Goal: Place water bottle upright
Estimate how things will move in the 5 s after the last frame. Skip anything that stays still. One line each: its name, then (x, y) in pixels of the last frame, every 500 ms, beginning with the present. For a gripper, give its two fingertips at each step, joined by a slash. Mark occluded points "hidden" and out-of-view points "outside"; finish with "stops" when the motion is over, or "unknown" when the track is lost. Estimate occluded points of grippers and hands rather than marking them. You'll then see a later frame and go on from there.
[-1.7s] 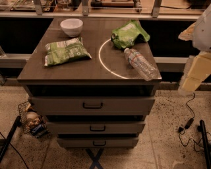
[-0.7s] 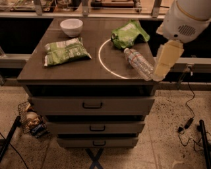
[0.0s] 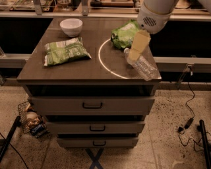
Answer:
clear plastic water bottle: (141, 65) (141, 65) (141, 65) (141, 65) (141, 65) (141, 65) (141, 65) (142, 64) (143, 64) (141, 53) (138, 42)
robot gripper with yellow fingers: (131, 63)/(141, 28) (124, 63)/(143, 34) (118, 64)/(144, 40) (112, 65)/(144, 46) (109, 66)/(140, 49) (115, 64)/(148, 48) (121, 63)/(149, 50) (125, 64)/(147, 53) (128, 63)/(144, 54) (125, 53)/(139, 45) (122, 44)/(134, 36)

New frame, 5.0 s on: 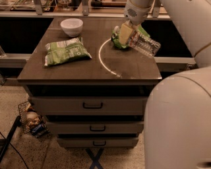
clear plastic water bottle: (138, 42) (140, 36) (142, 31) (142, 26) (142, 22) (141, 22) (138, 27) (136, 31) (136, 32) (136, 36) (136, 40)
robot gripper with yellow fingers: (122, 44)/(134, 36) (124, 36)/(135, 28) (126, 29)/(136, 20) (128, 21)/(137, 12) (132, 15)/(137, 7) (133, 13)/(138, 6) (131, 20)/(136, 13) (130, 25)/(136, 18) (131, 27)/(138, 20) (132, 32)/(138, 23) (132, 36)/(138, 28)

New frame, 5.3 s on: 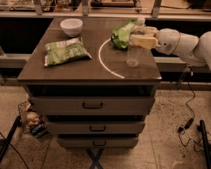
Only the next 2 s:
robot gripper with yellow fingers: (131, 39)/(138, 31) (130, 43)/(137, 32) (129, 47)/(136, 33) (141, 43)/(149, 22) (153, 40)/(162, 10)

